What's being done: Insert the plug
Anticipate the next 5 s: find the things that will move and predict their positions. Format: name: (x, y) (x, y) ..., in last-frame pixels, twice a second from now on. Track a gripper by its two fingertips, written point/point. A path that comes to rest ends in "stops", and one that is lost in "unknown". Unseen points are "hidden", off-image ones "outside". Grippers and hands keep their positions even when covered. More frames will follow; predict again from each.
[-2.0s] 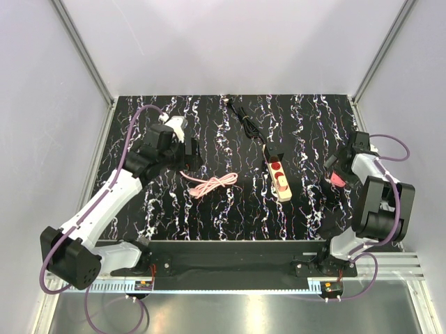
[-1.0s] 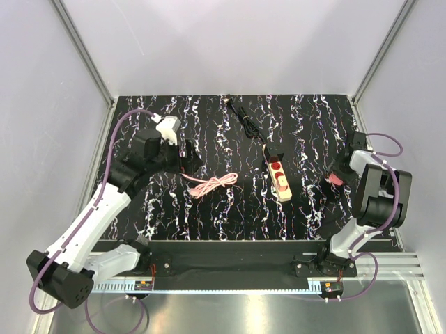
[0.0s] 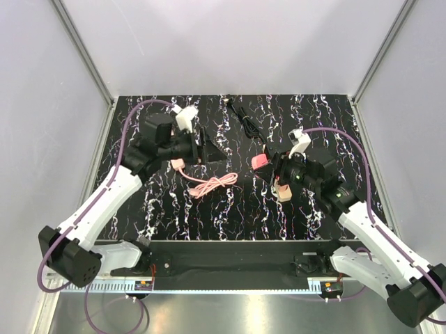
pink plug adapter: (260, 163) (256, 164) (256, 166) (254, 167) (253, 168) (249, 165) (247, 166) (247, 169) (244, 170) (243, 164) (244, 162)
robot's left gripper: (214, 158)/(227, 157) (235, 165)/(248, 165) (243, 163)/(252, 163) (250, 163)/(252, 162) (248, 162)/(249, 162) (242, 155)/(242, 155) (241, 156)/(241, 157) (240, 159)/(240, 160) (241, 159)/(240, 164) (247, 161)/(247, 163) (253, 159)/(253, 160)
robot's right gripper: (256, 170)/(267, 168) (253, 172)/(263, 169) (252, 174)/(263, 171) (250, 175)/(261, 172) (253, 180)/(268, 175) (252, 185)/(256, 180) (252, 180)/(254, 176) (249, 179)/(251, 175) (249, 177)/(249, 177) (248, 171)/(248, 171) (248, 169)/(248, 169)

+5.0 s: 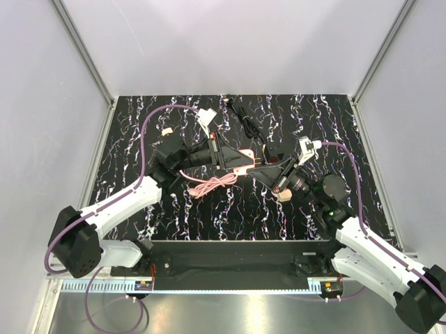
pink plug adapter: (244, 162) (245, 161) (205, 137) (168, 133) (167, 142) (169, 146) (171, 147) stops
robot's left gripper: (253, 159)/(253, 160) (254, 159)/(254, 159) (209, 135)/(212, 134) (167, 132)/(170, 131) (166, 144)/(169, 142) (170, 149)/(173, 147) stops
robot's right gripper: (248, 169)/(249, 169) (249, 169)/(249, 169) (267, 188)/(271, 179) (270, 192)/(281, 190) (273, 194)/(285, 193) stops

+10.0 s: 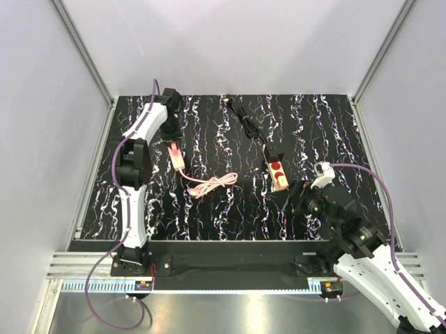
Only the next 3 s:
robot's left gripper: (173, 149)/(176, 148) (175, 151)/(178, 150) (174, 151)/(177, 150) (168, 153)/(182, 150) (163, 143)/(185, 140) (205, 131)/(229, 136) (213, 141)/(231, 150)
robot's right gripper: (269, 194)/(286, 194) (270, 193)/(287, 193) (270, 193)/(288, 193) (271, 192)/(288, 193) (271, 191)/(290, 192) (280, 179)/(301, 183) (296, 165)/(318, 170)

